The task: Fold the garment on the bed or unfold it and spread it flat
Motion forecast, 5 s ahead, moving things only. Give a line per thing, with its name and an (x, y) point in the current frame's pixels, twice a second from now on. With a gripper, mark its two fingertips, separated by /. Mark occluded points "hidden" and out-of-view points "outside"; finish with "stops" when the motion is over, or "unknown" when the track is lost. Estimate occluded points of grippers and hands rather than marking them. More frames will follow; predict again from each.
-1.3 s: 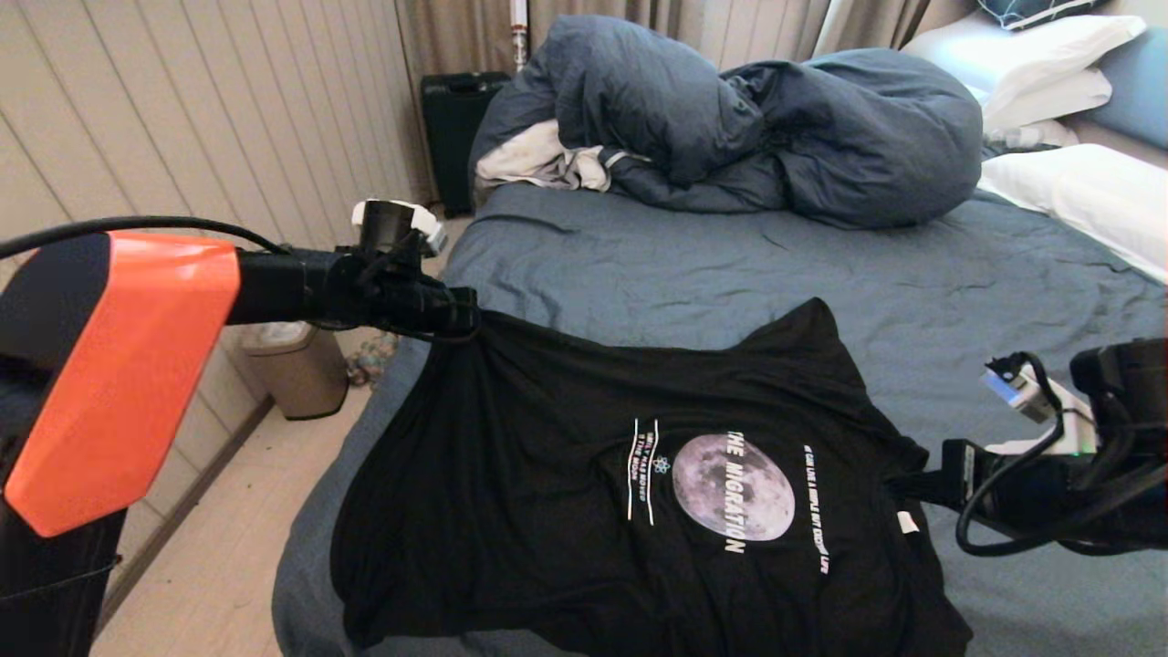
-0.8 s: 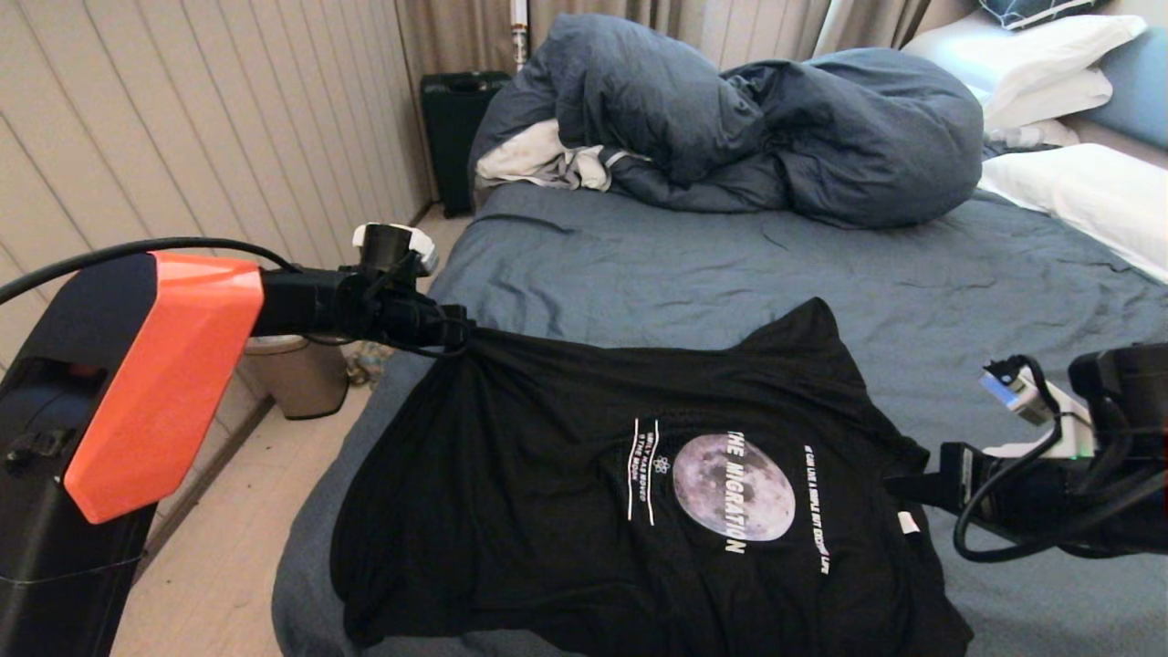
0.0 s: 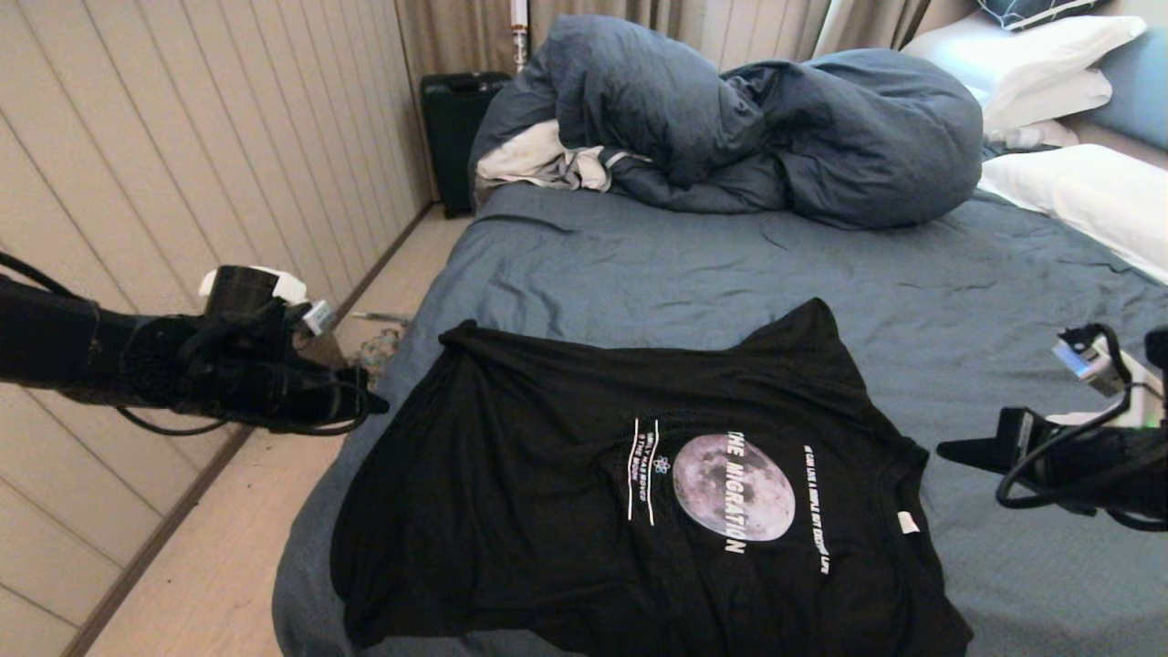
black T-shirt with moon print: (652, 504) (652, 504) (652, 504) (652, 504) (652, 504) (664, 495) (678, 486) stops
robot's left gripper: (365, 409)/(390, 404) (357, 423)/(358, 423) (356, 428)/(357, 428) (357, 426)/(358, 426) (357, 429)/(359, 429) (358, 429)/(359, 429) (357, 426)/(358, 426) (357, 424)/(358, 424) (356, 423)/(358, 423) (350, 412)/(352, 412) (348, 401)/(349, 401)
robot's right gripper: (948, 445)/(950, 446) (967, 453)/(970, 454) (931, 439)/(964, 453) (896, 435)/(950, 459) (896, 446)/(904, 450) (927, 377)/(930, 378) (950, 322)/(952, 323) (934, 310)/(936, 310) (912, 312)/(958, 321) (903, 292)/(941, 302) (875, 284)/(878, 284)

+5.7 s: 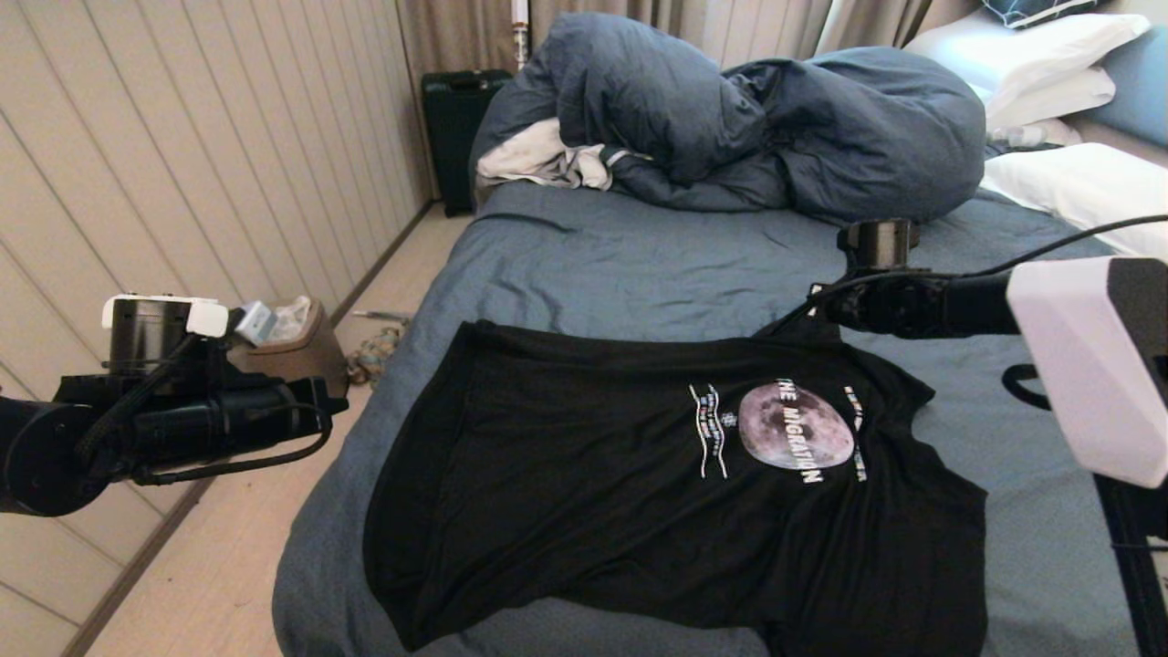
robot's left gripper: (349, 404)/(350, 403) (348, 401)/(350, 401) (296, 381)/(298, 380) (127, 479)/(130, 478) outside outside outside stops
robot's right gripper: (850, 300)/(852, 300) (902, 347)/(905, 348) (1001, 381)/(1005, 382) (1162, 565)/(1166, 566) outside outside outside outside outside outside outside

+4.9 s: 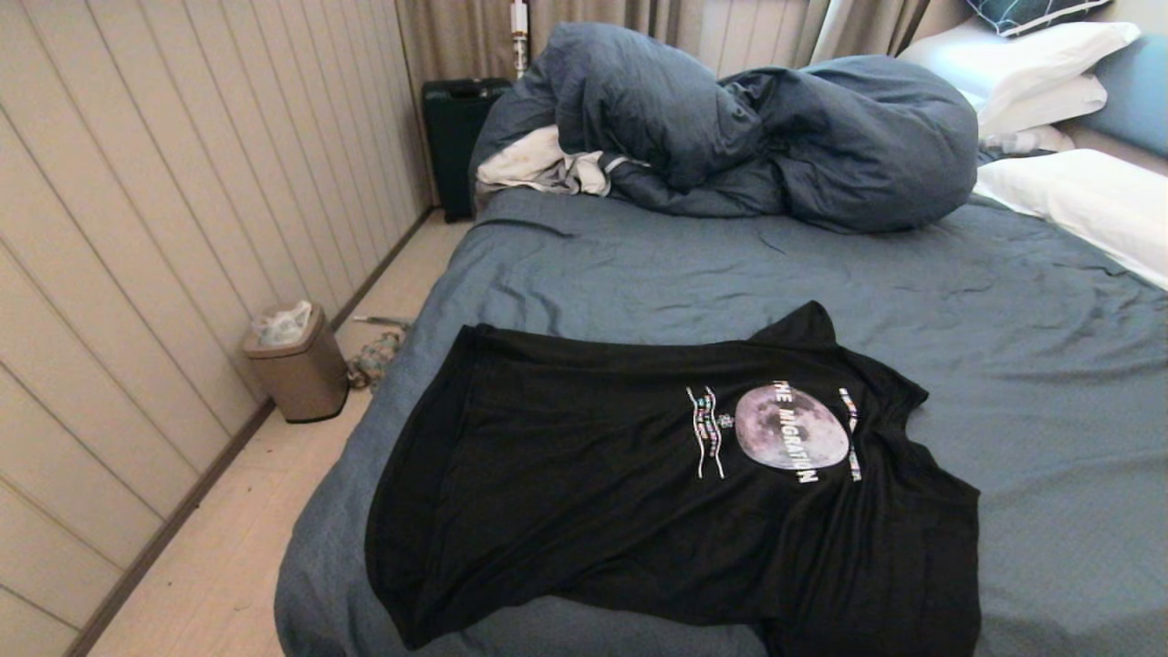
robot's left gripper: outside outside outside outside outside outside outside (107, 502)/(110, 502) (330, 552)/(332, 552) (367, 546)/(369, 546) (360, 556)/(362, 556)
robot's right gripper: outside outside outside outside outside outside outside (1058, 427)/(1061, 428) (951, 454)/(953, 455) (945, 479)/(947, 480) (1010, 489)/(1013, 491)

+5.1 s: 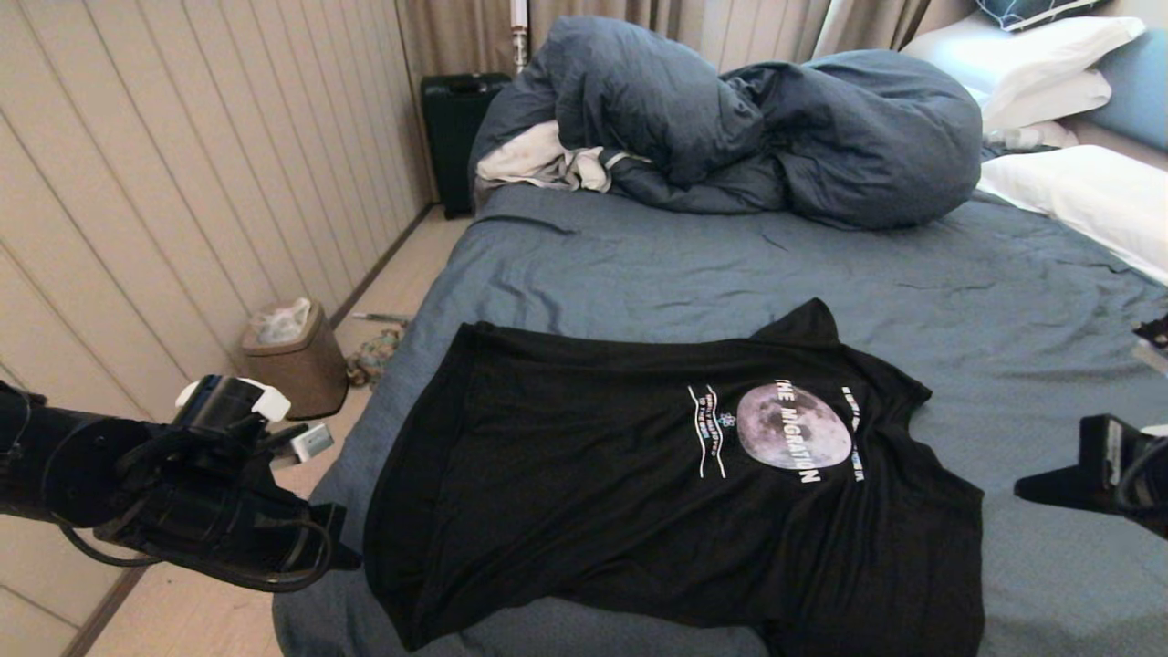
robot's left gripper: (363, 561)/(365, 560) (355, 583)/(402, 577) (383, 586)/(448, 579) (411, 583)/(442, 581) (415, 583)/(417, 583) stops
robot's right gripper: (1022, 483)/(1025, 485) (1013, 448)/(1016, 450) (985, 424)/(988, 425) (980, 407)/(983, 408) (1006, 489)/(1009, 490) (1028, 613)/(1047, 617) (941, 594)/(1015, 610) (920, 619)/(1014, 641) (894, 615)/(991, 640) (906, 633)/(954, 645) outside

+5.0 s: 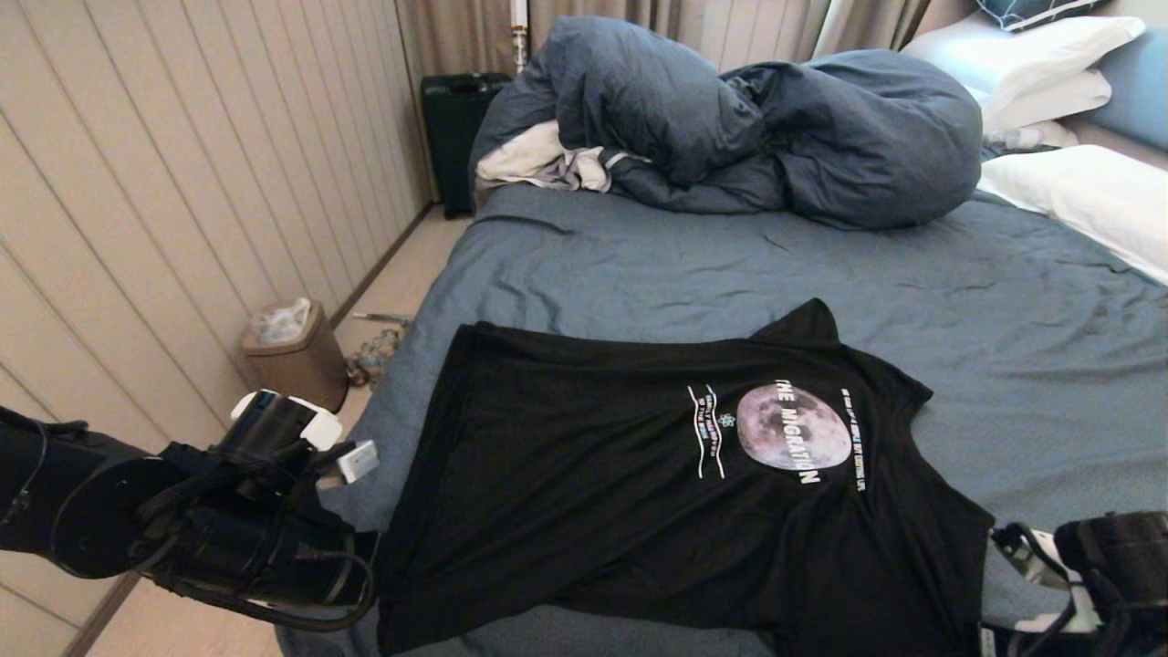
black T-shirt with moon print: (692, 491) (694, 500) (695, 498) (706, 466) (702, 472) (691, 496) (684, 510) (679, 521) (683, 505) (690, 478) (694, 474)
robot's left gripper: (407, 586)/(408, 586) (377, 589)/(379, 589) (368, 569)/(370, 569) (369, 490)/(371, 490) (362, 492)/(363, 491) (311, 601)/(313, 601) (302, 626)/(304, 626) outside (302, 591)/(303, 592) (356, 528)/(357, 529) (377, 490)/(378, 490)
robot's right gripper: outside outside (1036, 654)/(1039, 655) (1023, 543)/(1026, 544) (997, 513)/(1000, 514) (1064, 630)/(1067, 631) (1070, 641)/(1073, 641) (1082, 640)/(1086, 640) (1038, 566)/(1041, 566) (954, 494)/(957, 495) (919, 476)/(922, 476)

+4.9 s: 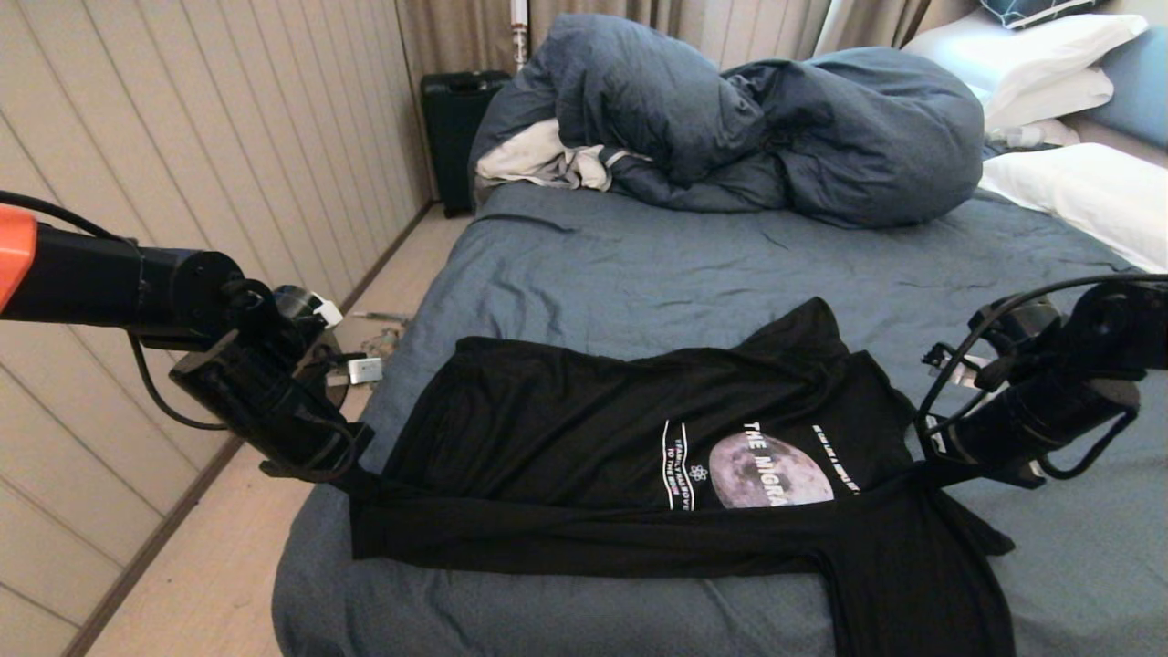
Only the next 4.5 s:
robot's left gripper: (375, 494)/(376, 494) (368, 476)/(399, 472) (304, 466)/(351, 459) (292, 588)/(293, 588) (285, 593)/(286, 593) (287, 584)/(288, 584) (290, 571)/(291, 571) (286, 571)/(288, 571) (297, 564)/(299, 564) (299, 556)/(300, 556)
robot's right gripper: (923, 477)/(925, 478) (887, 465)/(932, 478) (936, 455)/(989, 475) (1045, 619)/(1048, 620) (1011, 655)/outside outside outside outside (1019, 613)/(1021, 613) (965, 447)/(968, 448)

